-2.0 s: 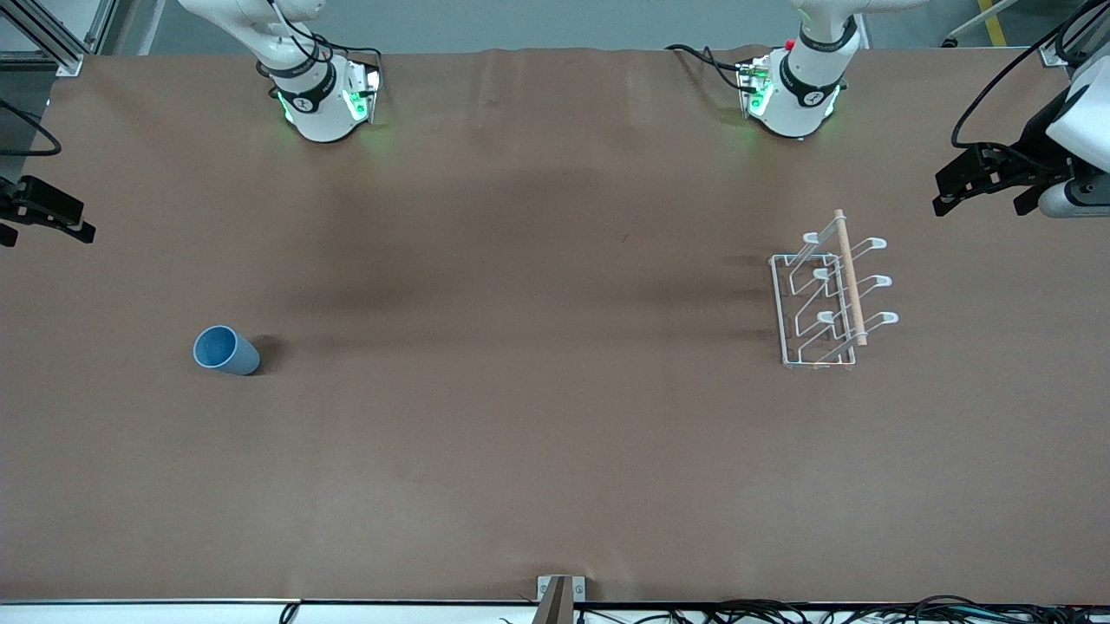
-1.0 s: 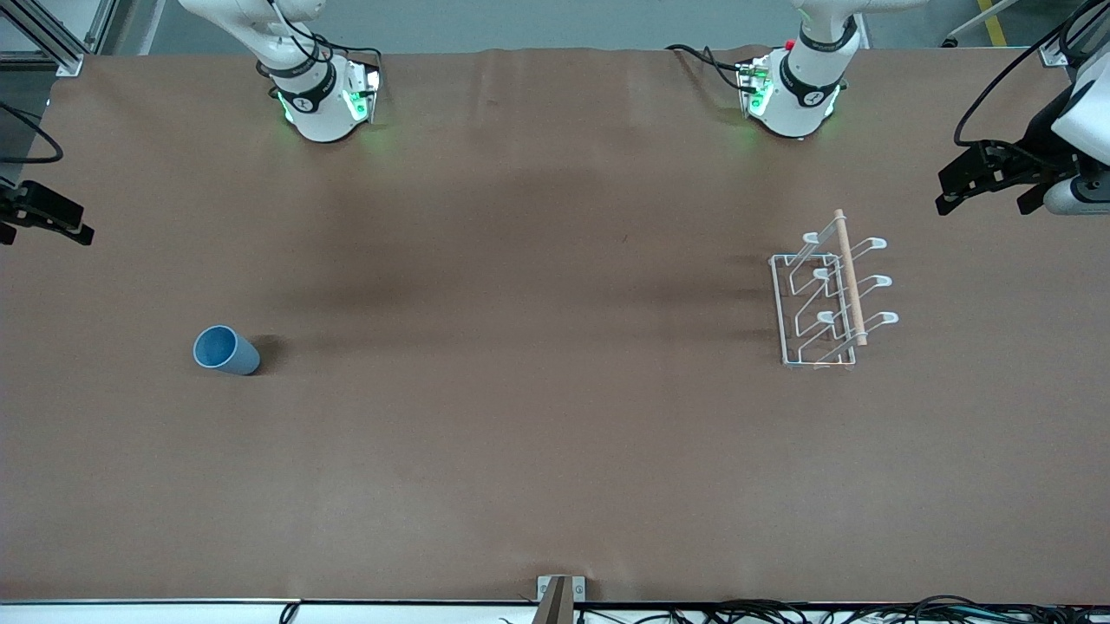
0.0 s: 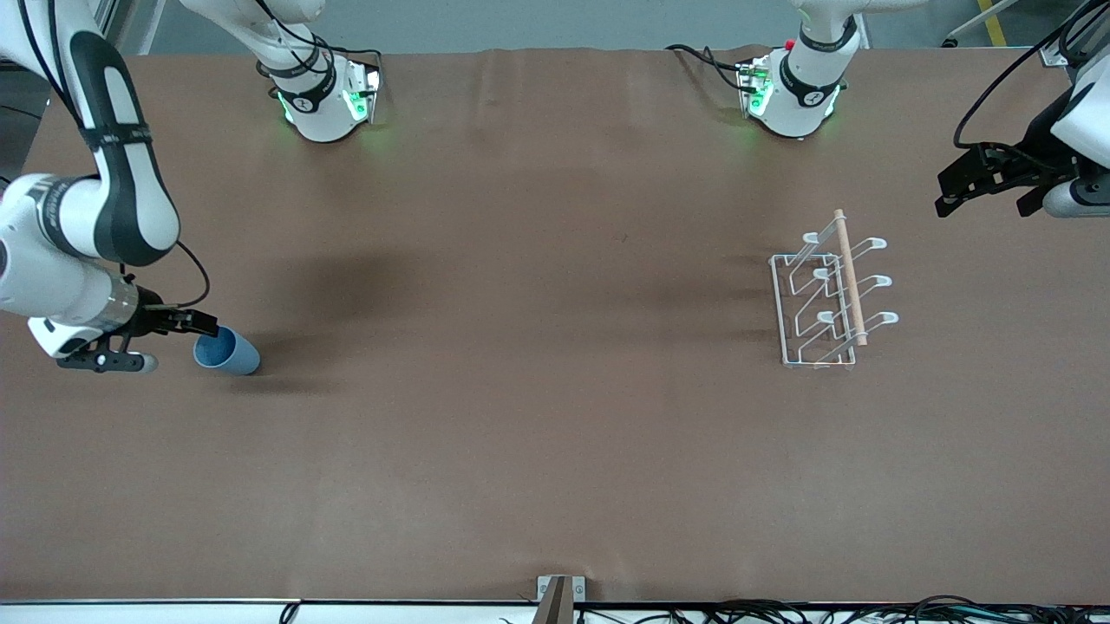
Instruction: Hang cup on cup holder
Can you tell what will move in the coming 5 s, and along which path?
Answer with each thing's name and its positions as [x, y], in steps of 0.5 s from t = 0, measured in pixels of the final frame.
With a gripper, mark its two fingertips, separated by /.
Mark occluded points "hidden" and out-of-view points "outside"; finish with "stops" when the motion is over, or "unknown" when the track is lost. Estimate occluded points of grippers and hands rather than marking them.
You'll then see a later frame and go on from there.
blue cup: [227, 350] [227, 350] [229, 349] [235, 348] [277, 338] [343, 320] [405, 303] [462, 285] [479, 250] [487, 245] [487, 244]
robot's left gripper: [941, 212]/[1016, 211] [939, 212]/[1014, 211] [935, 212]/[1010, 211] [934, 211]/[1009, 212] [907, 220]/[983, 224] [820, 227]/[892, 241] [685, 183]/[747, 216] [572, 180]/[619, 228] [520, 207]/[557, 261] [500, 199]/[533, 253] [481, 212]/[512, 265]
robot's right gripper: [167, 328]/[212, 330] [183, 339]/[224, 342] [201, 345]/[223, 346] [212, 348]/[214, 348] [244, 339]/[246, 340] [322, 320]/[324, 320] [404, 306]/[405, 306] [451, 283]/[452, 283] [470, 247]/[471, 247] [477, 241]/[478, 241] [478, 241]/[479, 241]

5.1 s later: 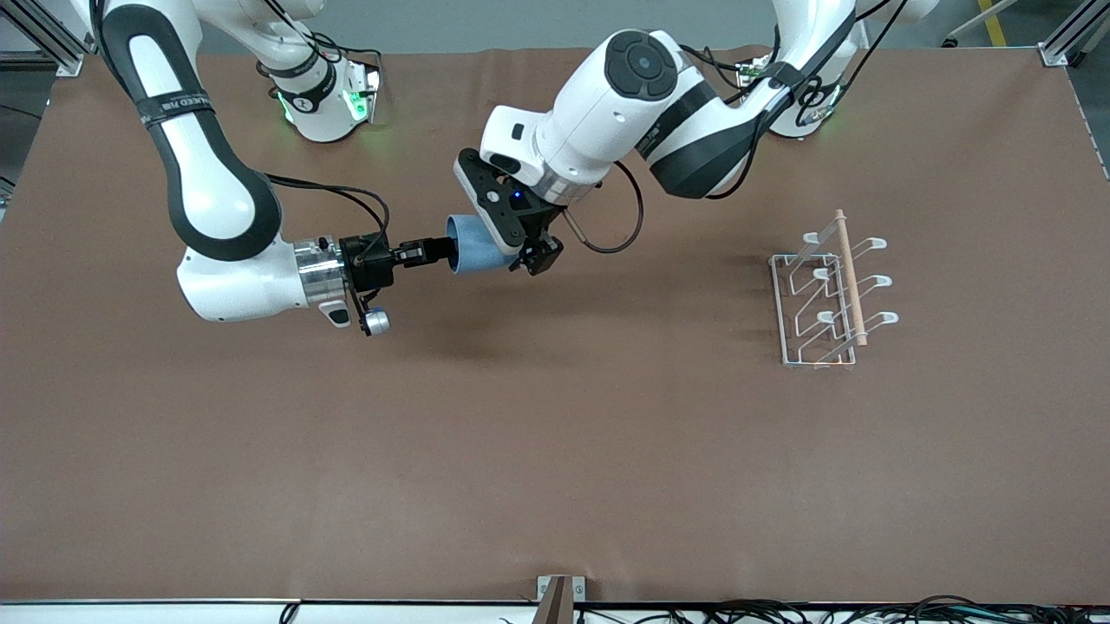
blue cup: [487, 244] [484, 249] [487, 263] [499, 272] [565, 294] [675, 307] [802, 290] [870, 282] [863, 300] [854, 303] [843, 303]
robot's left gripper: [480, 213]/[511, 266] [478, 227]/[503, 272] [485, 243]/[507, 283] [502, 252]/[524, 292] [570, 270]/[596, 307] [679, 285]/[707, 320] [804, 260]/[832, 300] [870, 258]/[889, 302] [865, 281]/[877, 325] [858, 283]/[869, 325] [848, 284]/[859, 322]
robot's right gripper: [478, 241]/[479, 241] [475, 247]/[476, 246] [476, 245]/[482, 243] [457, 259]/[473, 256] [388, 294]/[413, 288] [272, 328]/[313, 321] [190, 332]/[241, 325] [126, 303]/[187, 297] [90, 288]/[157, 282] [93, 288]/[160, 282] [78, 289]/[149, 283]

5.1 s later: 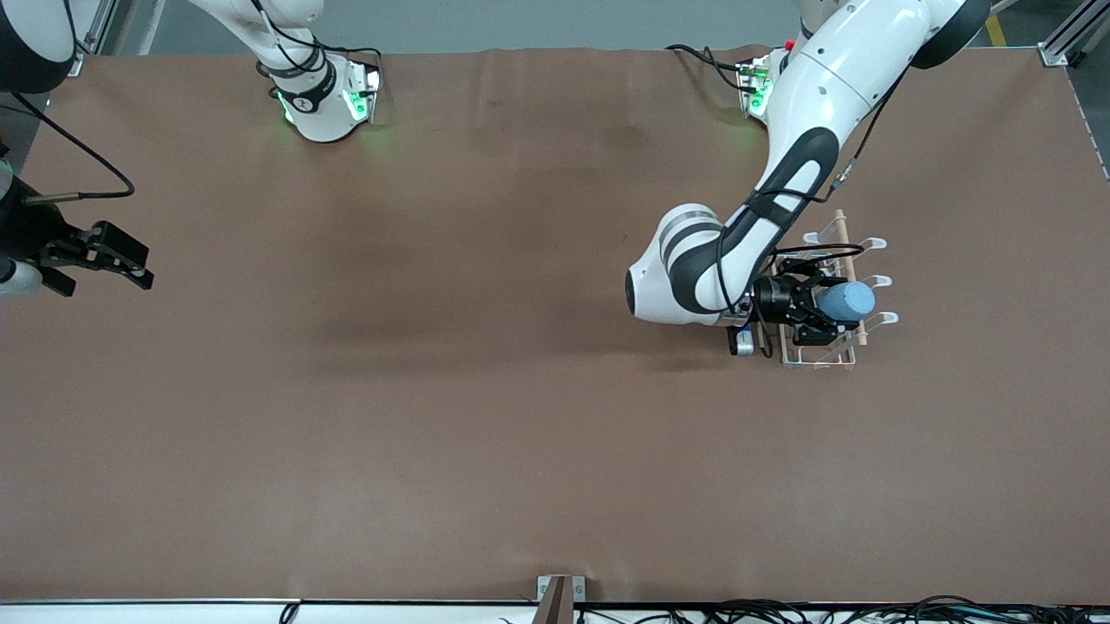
blue cup: [841, 303] [826, 314] [811, 324] stops
robot's left gripper: [847, 284]/[858, 323] [846, 287]/[859, 329] [842, 286]/[862, 330] [815, 265]/[863, 293] [805, 251]/[872, 254] [852, 216]/[935, 208] [881, 224]/[965, 214] [909, 206]/[988, 194] [925, 193]/[999, 186] [917, 189]/[991, 186] [910, 193]/[983, 192]
robot's right gripper: [76, 289]/[147, 283] [77, 281]/[146, 276] [76, 279]/[144, 275] [75, 277]/[143, 274] [62, 275]/[131, 271] stops

